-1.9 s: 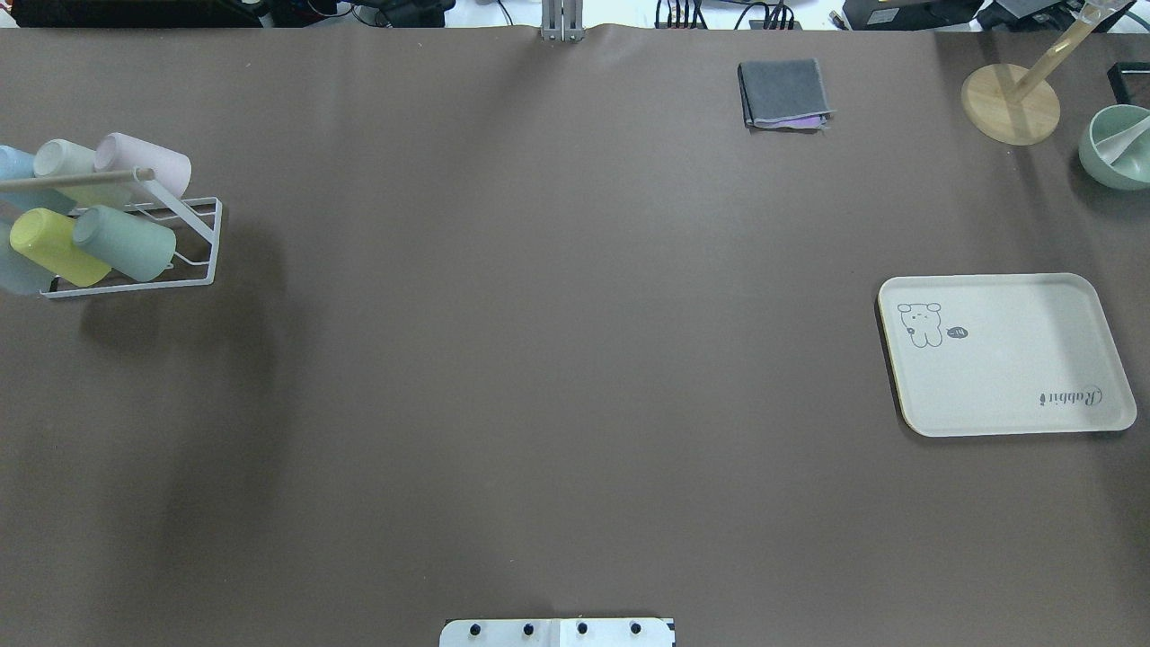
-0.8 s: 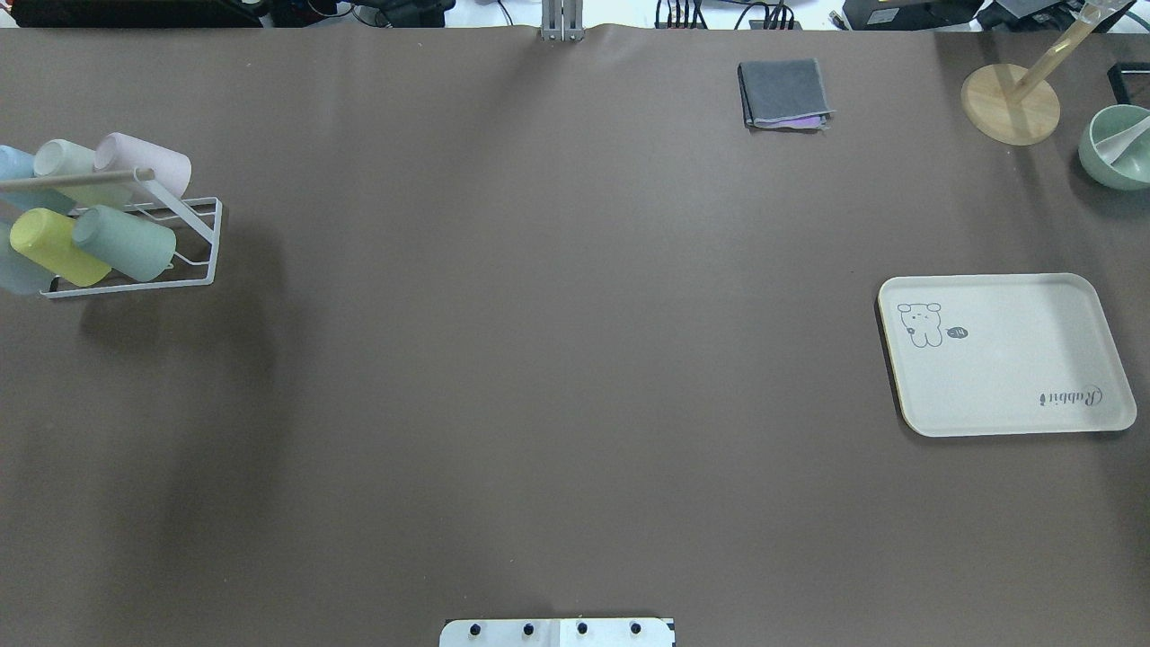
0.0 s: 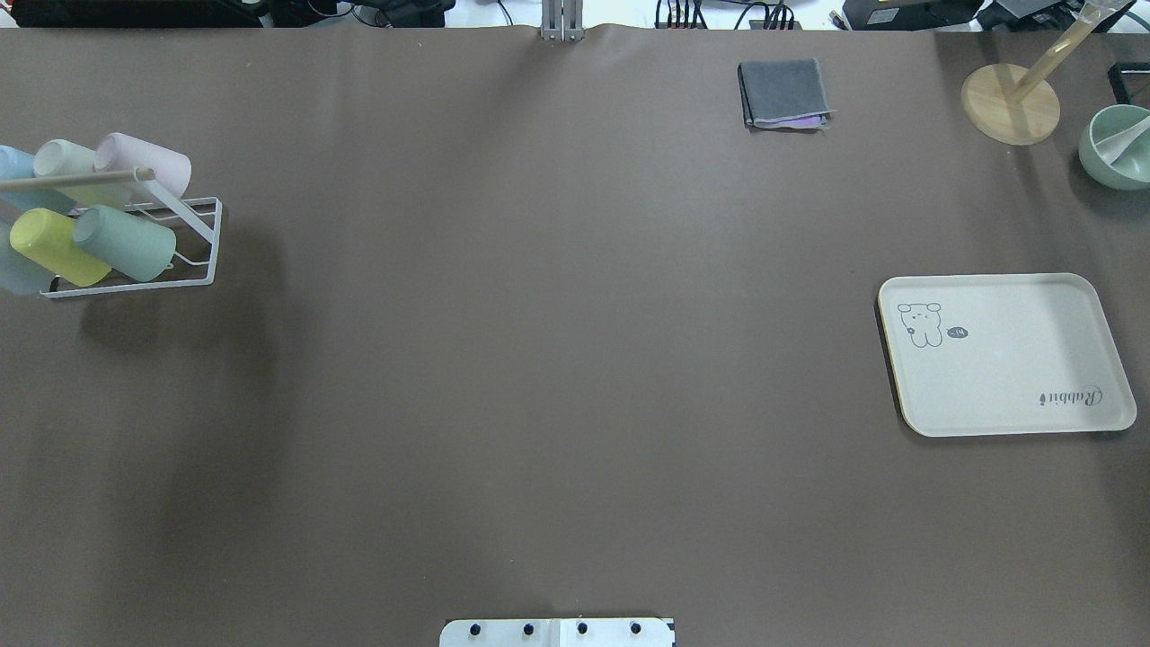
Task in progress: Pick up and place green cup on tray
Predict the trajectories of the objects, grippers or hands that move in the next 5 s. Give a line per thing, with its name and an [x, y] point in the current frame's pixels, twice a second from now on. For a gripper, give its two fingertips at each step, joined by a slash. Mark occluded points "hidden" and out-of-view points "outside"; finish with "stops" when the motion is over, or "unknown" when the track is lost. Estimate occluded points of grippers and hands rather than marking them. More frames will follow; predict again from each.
robot's left gripper: outside outside outside outside outside outside outside outside outside outside [12, 180]/[0, 262]
robot's right gripper: outside outside outside outside outside outside [1127, 300]/outside [1111, 309]/outside [1086, 316]/[1144, 323] [1075, 323]/[1116, 328] [1094, 332]/[1098, 332]

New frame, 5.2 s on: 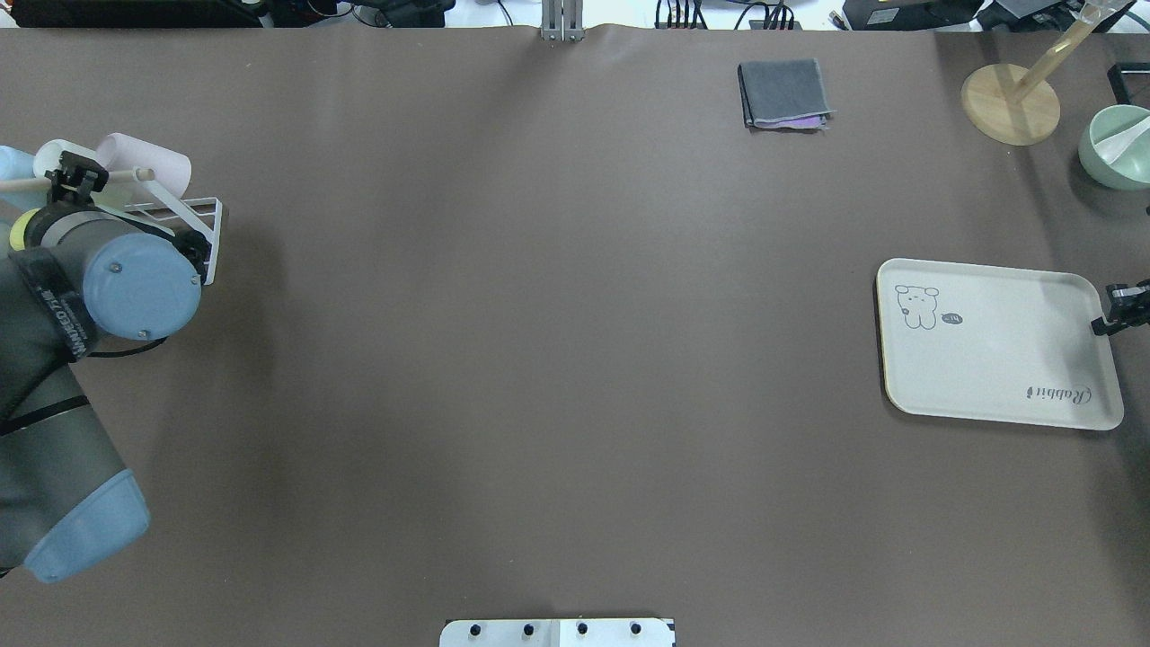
green cup: [124, 241] [124, 241] [124, 241] [122, 240] [120, 239] [120, 237] [120, 232] [106, 226] [90, 220] [67, 211] [53, 190]
white rabbit tray: [997, 343] [931, 327] [810, 271] [691, 290] [585, 307] [550, 314] [531, 337] stops
robot's left gripper: [56, 179]/[28, 254] [107, 196]/[61, 260] [127, 212]/[79, 270] [138, 209]/[90, 265] [144, 212]/[97, 266] [157, 212]/[112, 264] [156, 213]/[119, 256] [150, 208]/[118, 245] [136, 203]/[103, 241] [97, 198]/[60, 238] [69, 179]/[29, 223]
robot's right gripper: [1093, 333]/[1096, 333] [1038, 296]/[1041, 296] [903, 239]/[906, 239] [770, 259]/[773, 259] [690, 285]/[693, 286] [660, 291]/[664, 291] [641, 308]/[645, 308] [686, 264]/[719, 270] [848, 191]/[910, 199] [1084, 231]/outside outside

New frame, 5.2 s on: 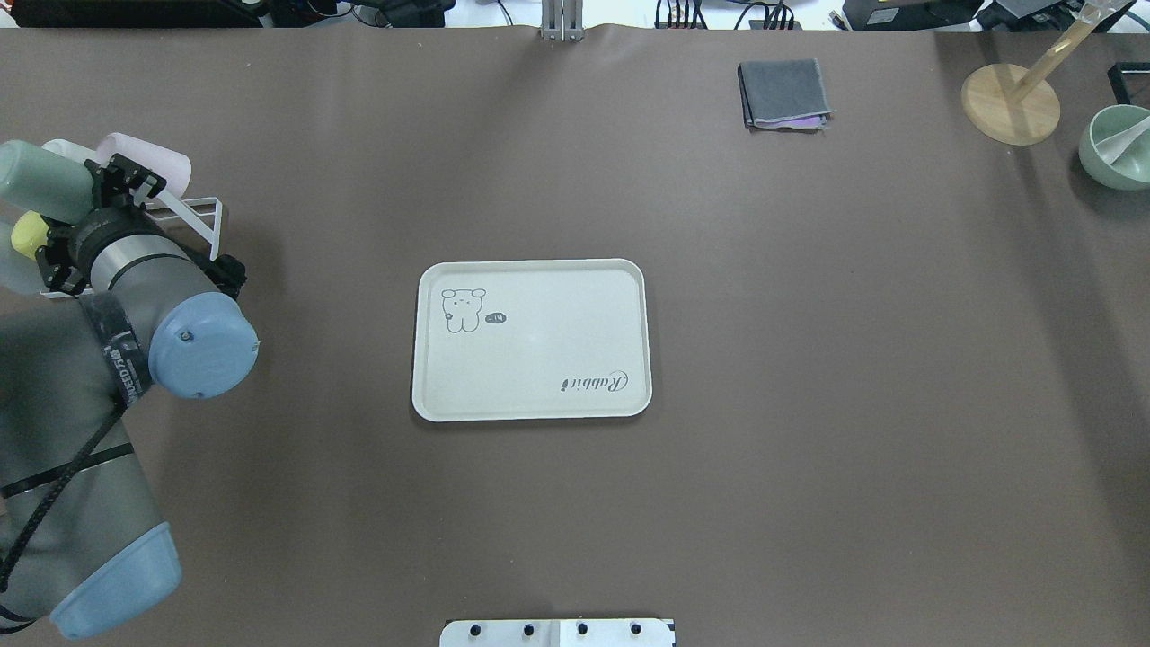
green cup: [47, 182] [118, 157] [193, 158] [272, 175] [353, 193] [437, 212] [488, 230] [514, 260] [522, 290] [529, 302] [532, 305]
robot's left gripper: [91, 166]/[52, 211] [172, 133]/[143, 182] [234, 129]/[216, 178] [308, 146]/[302, 195] [369, 166]/[378, 218] [446, 186]/[468, 239] [501, 200]/[529, 247] [514, 233]/[539, 274] [522, 270]/[546, 309] [529, 278]/[553, 315] [529, 281]/[554, 318]

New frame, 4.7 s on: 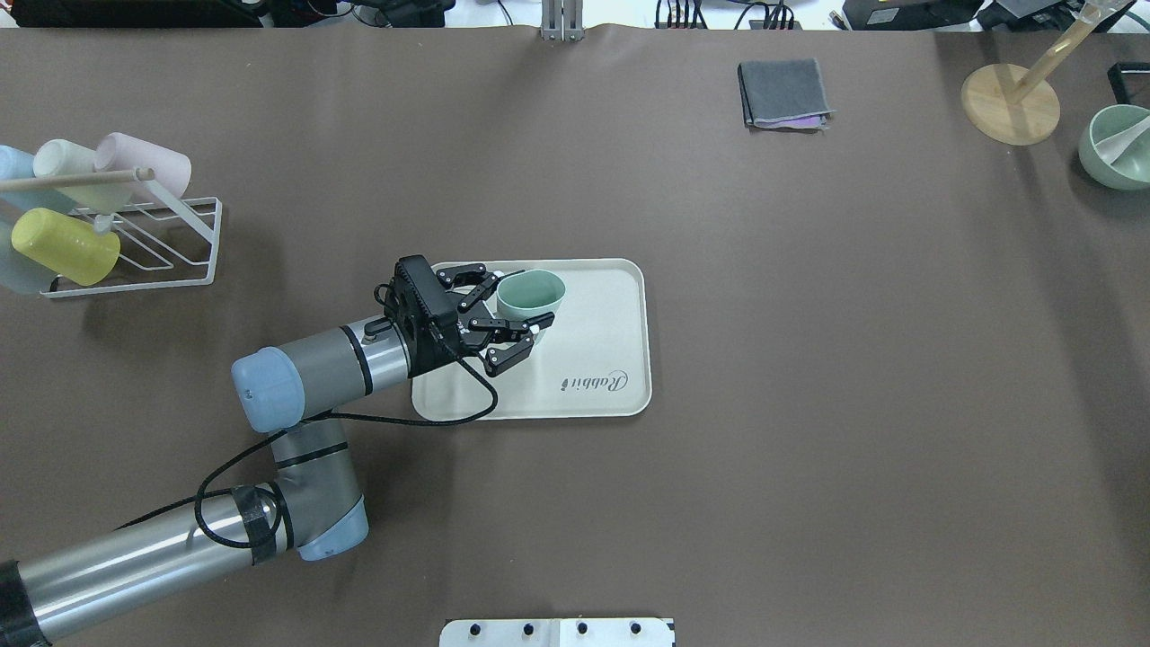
green cup: [530, 304] [532, 306] [530, 312] [513, 321] stops
robot's left gripper: [529, 279]/[553, 316] [531, 283]/[555, 319] [527, 286]/[555, 327] [508, 285]/[542, 339] [513, 279]/[547, 336] [503, 235]/[543, 291] [419, 167]/[461, 223] [288, 109]/[338, 166] [216, 89]/[276, 144] [85, 76]/[160, 116] outside

